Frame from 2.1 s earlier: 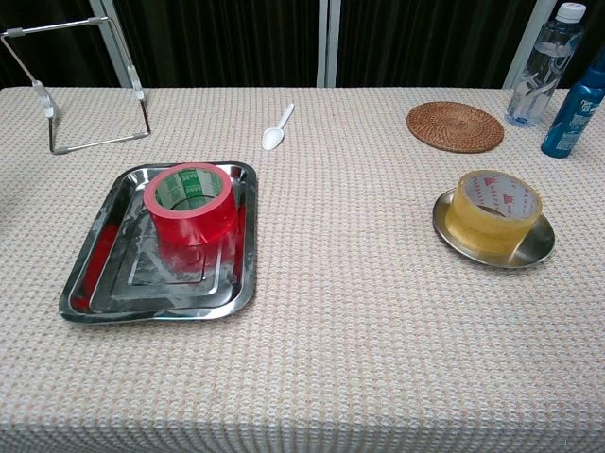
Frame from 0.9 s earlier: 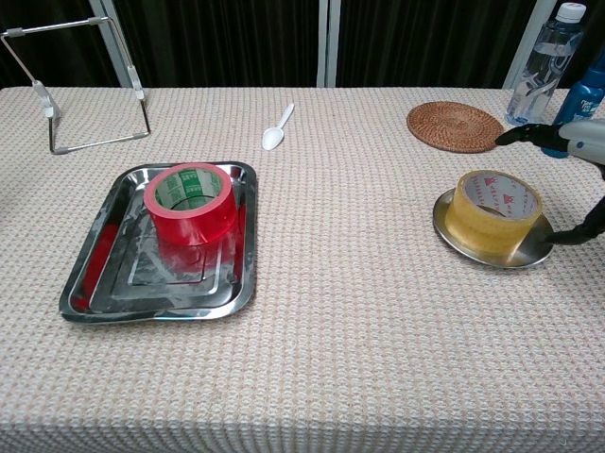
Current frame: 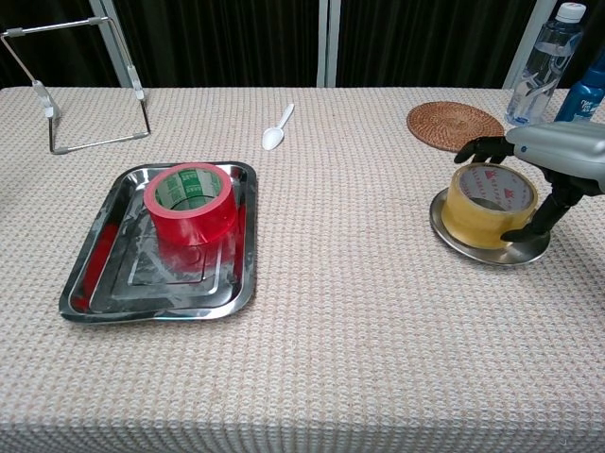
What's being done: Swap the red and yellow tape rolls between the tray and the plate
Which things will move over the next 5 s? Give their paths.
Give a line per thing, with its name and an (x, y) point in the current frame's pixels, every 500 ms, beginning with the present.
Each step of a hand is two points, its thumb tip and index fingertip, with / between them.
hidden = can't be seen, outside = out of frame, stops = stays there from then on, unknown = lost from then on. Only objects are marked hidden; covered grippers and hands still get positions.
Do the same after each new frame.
red tape roll: (191, 204) (191, 204) (191, 204) (191, 204) (191, 204) (191, 204) (191, 204) (191, 204) (194, 196) (231, 155) (288, 155)
yellow tape roll: (489, 206) (461, 174) (358, 204) (348, 236) (347, 246) stops
left robot hand: outside outside outside outside outside (82, 218)/(129, 104) (148, 238)/(205, 148) (167, 238)/(225, 160) (178, 228)/(237, 166) (216, 187)/(272, 124) (269, 181)/(325, 121)
right robot hand: (502, 237)/(455, 160) (474, 208)/(426, 131) (378, 238)/(318, 161) (382, 258)/(311, 167) (487, 193)/(446, 93) (584, 126)/(579, 28) outside outside outside outside outside

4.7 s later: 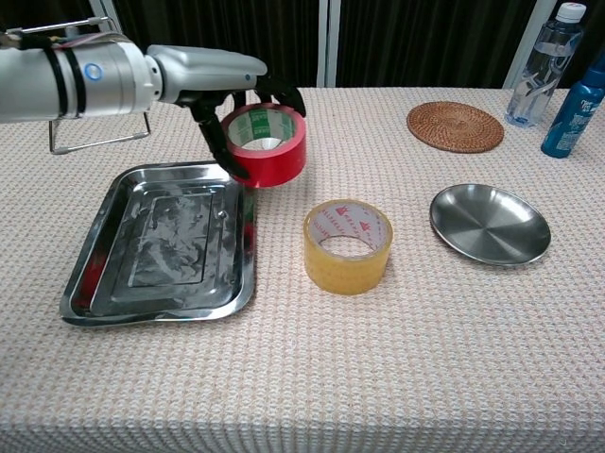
red tape roll: (264, 145) (304, 162) (320, 169) stops
yellow tape roll: (347, 246) (347, 246) (347, 246) (347, 246) (347, 246) (348, 246) (347, 248) (229, 207) (173, 199) (175, 208) (176, 209)
left robot hand: (249, 176)/(304, 115) (283, 185)/(338, 125) (264, 182)/(325, 114) (258, 224)/(343, 146) (294, 263)/(393, 191) (310, 273)/(408, 219) (308, 274)/(400, 226) (197, 237)/(279, 178) (142, 225)/(218, 151) (87, 209)/(150, 116) outside
right robot hand: outside outside outside outside outside outside outside outside outside (567, 132)/(523, 22) (455, 164)/(406, 69)

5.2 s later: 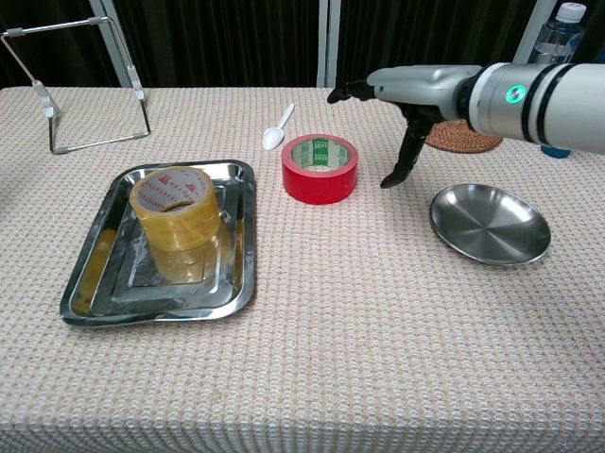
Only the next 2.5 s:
red tape roll: (320, 169) (320, 169) (322, 154) (447, 147) (493, 198) (488, 214)
right robot hand: (381, 186)/(328, 101) (342, 201)/(298, 127) (341, 178)/(304, 121) (469, 178)/(426, 105) (519, 230)/(474, 141) (517, 243)/(471, 136)

